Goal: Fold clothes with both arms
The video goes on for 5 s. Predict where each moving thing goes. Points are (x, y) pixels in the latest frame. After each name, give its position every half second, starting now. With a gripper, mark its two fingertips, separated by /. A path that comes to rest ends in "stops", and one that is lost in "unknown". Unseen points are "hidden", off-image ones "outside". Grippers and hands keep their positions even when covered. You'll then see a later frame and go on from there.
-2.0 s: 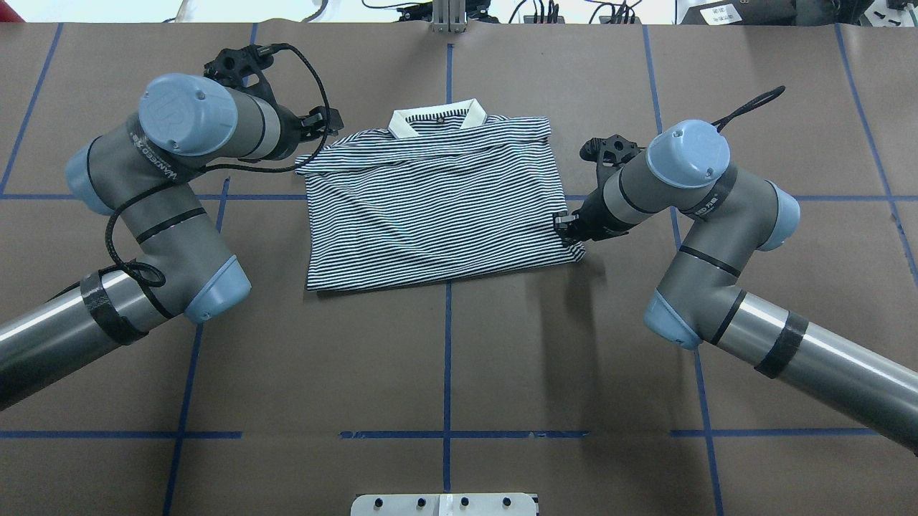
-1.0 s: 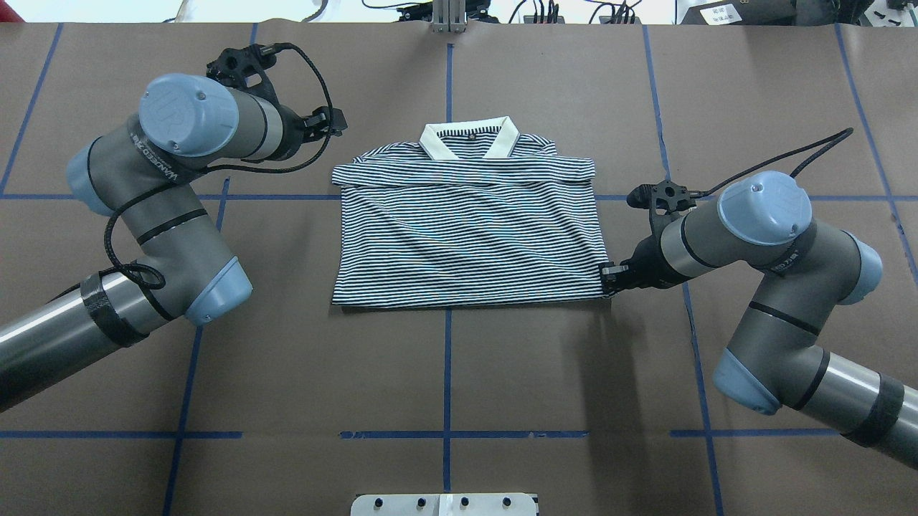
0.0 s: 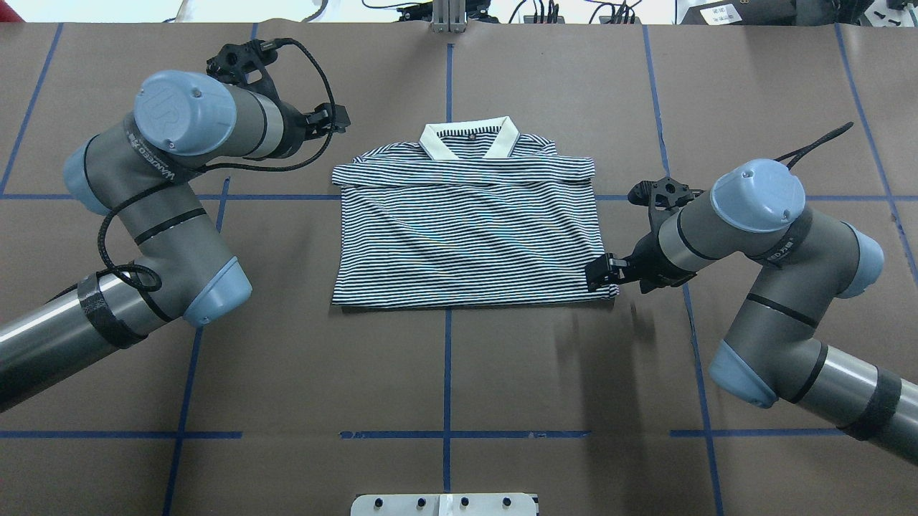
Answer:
striped polo shirt: (469, 224) (469, 224) (469, 224) (477, 229) (504, 259) (568, 342) (567, 353) stops
robot's left gripper: (292, 145)/(341, 127) (292, 145)/(341, 126) (292, 145)/(341, 126) (293, 145)/(341, 127) (297, 145)/(346, 126) (315, 162)/(363, 142) (367, 257)/(412, 231) (386, 342)/(428, 315) (387, 364)/(429, 338) (397, 367)/(426, 349) (411, 347)/(412, 346)
robot's right gripper: (590, 288)/(638, 289) (585, 293)/(631, 294) (597, 295)/(612, 295) (610, 294)/(612, 294) (655, 382)/(657, 382) outside (635, 418)/(691, 433) (634, 322)/(688, 341) (634, 314)/(687, 333) stops

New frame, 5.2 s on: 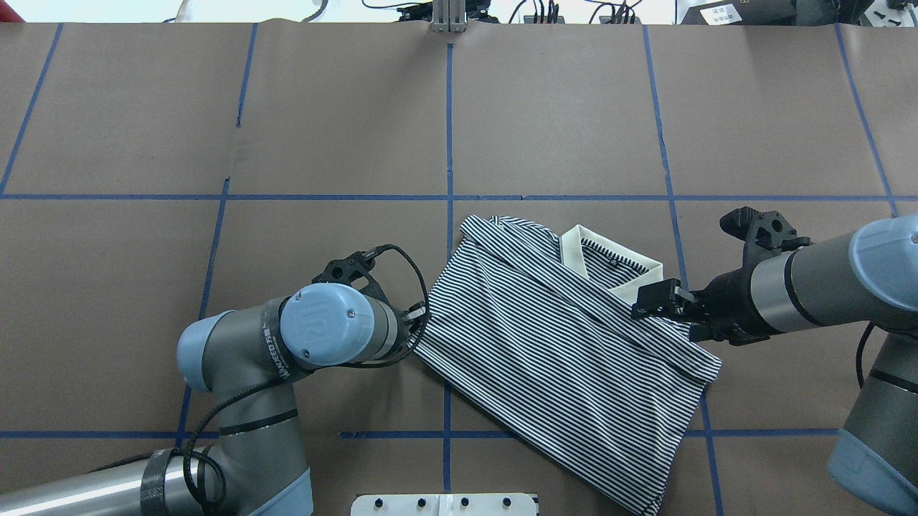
striped polo shirt: (564, 351) (552, 347) (472, 284) (440, 259) stops
robot's left gripper: (405, 334)/(406, 333) (365, 250)/(365, 250) (359, 154)/(359, 154) (364, 126)/(375, 121) (334, 116)/(378, 102) (301, 130)/(351, 117) (282, 138)/(333, 128) stops
robot's right gripper: (634, 313)/(688, 333) (636, 307)/(689, 327) (634, 300)/(687, 321) (624, 290)/(677, 311) (599, 268)/(653, 281) (515, 263)/(574, 264) (448, 325)/(504, 315) (459, 362)/(502, 345) (468, 371)/(490, 361) stops

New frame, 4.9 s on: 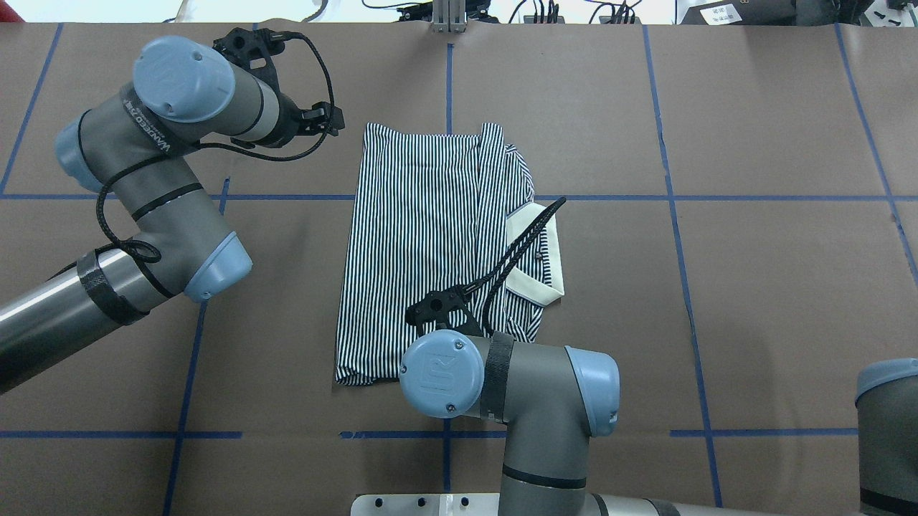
robot's right gripper: (475, 370)/(489, 363) (475, 372)/(492, 365) (480, 373)/(491, 367) (491, 366)/(491, 366) (518, 359)/(518, 359) (546, 360)/(546, 360) (561, 368)/(572, 364) (537, 339)/(587, 323) (498, 300)/(550, 283) (498, 298)/(548, 282) (514, 292)/(564, 277)

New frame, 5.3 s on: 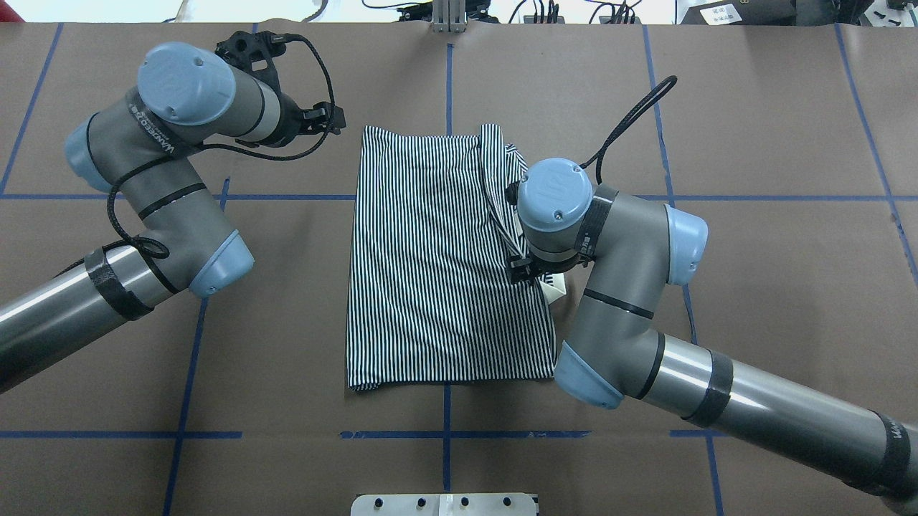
robot's right gripper: (533, 278)/(583, 262) (603, 240)/(653, 221) (525, 200)/(575, 183) (479, 234)/(527, 217) (493, 241)/(540, 223) (521, 228)/(568, 210) (586, 200)/(632, 178) (552, 156)/(601, 136) (517, 149)/(565, 130) (507, 167)/(553, 149) (521, 171)/(566, 153)

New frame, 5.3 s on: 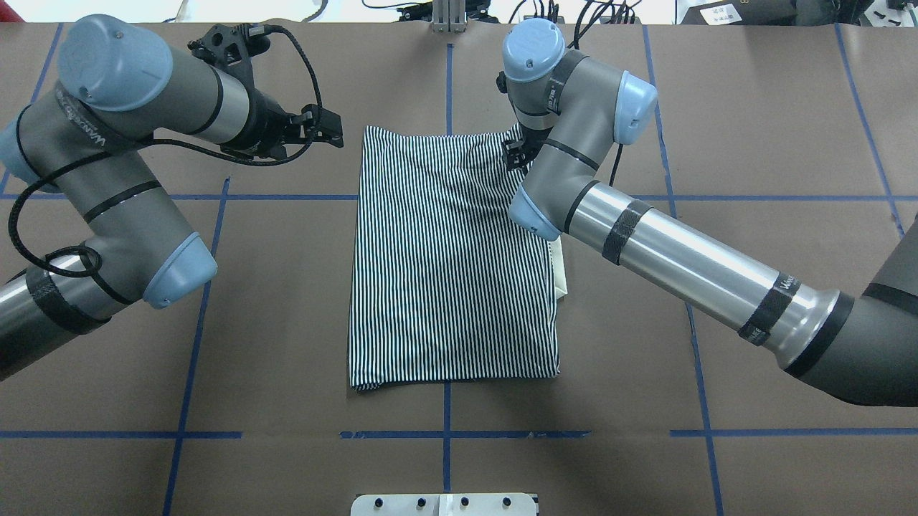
robot's left gripper: (288, 153)/(340, 141) (290, 153)/(341, 140) (302, 190)/(351, 166) (327, 305)/(377, 274) (340, 373)/(387, 341) (336, 378)/(380, 348) (340, 380)/(382, 352) (352, 375)/(371, 362) (361, 374)/(363, 373) (361, 367)/(362, 367) (360, 355)/(361, 355)
robot's right gripper: (529, 169)/(573, 151) (540, 147)/(585, 128) (540, 160)/(587, 146) (577, 209)/(632, 204) (584, 225)/(641, 222) (582, 226)/(639, 223) (582, 227)/(639, 224) (582, 227)/(639, 224) (583, 227)/(640, 224) (574, 231)/(633, 232) (535, 274)/(593, 291)

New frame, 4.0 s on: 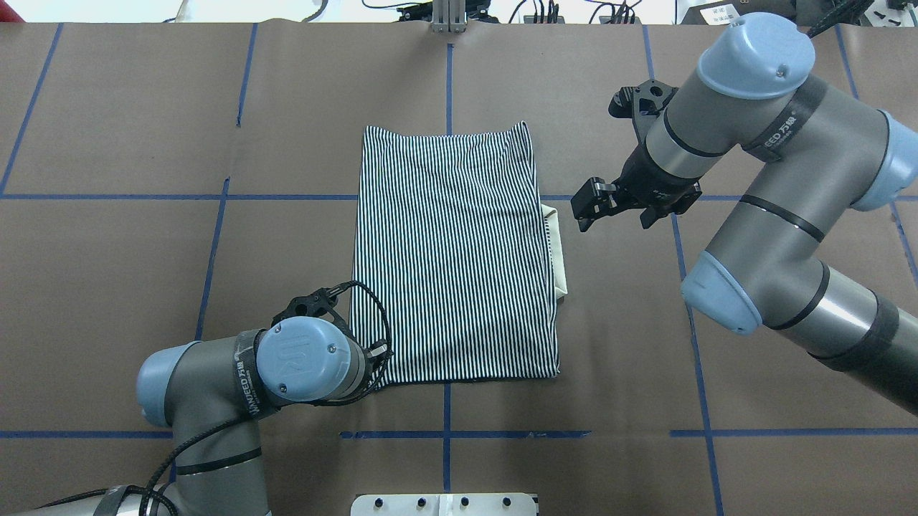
robot's left gripper: (361, 374)/(363, 373) (361, 367)/(362, 367) (360, 355)/(361, 354) (359, 347)/(359, 347) stops
robot's right gripper: (583, 227)/(640, 224) (574, 231)/(632, 232) (534, 275)/(592, 293) (495, 307)/(546, 339) (495, 307)/(546, 332) (510, 304)/(563, 318) (503, 303)/(555, 315) (504, 310)/(556, 323) (509, 314)/(561, 327) (514, 317)/(553, 327) (532, 323)/(534, 324)

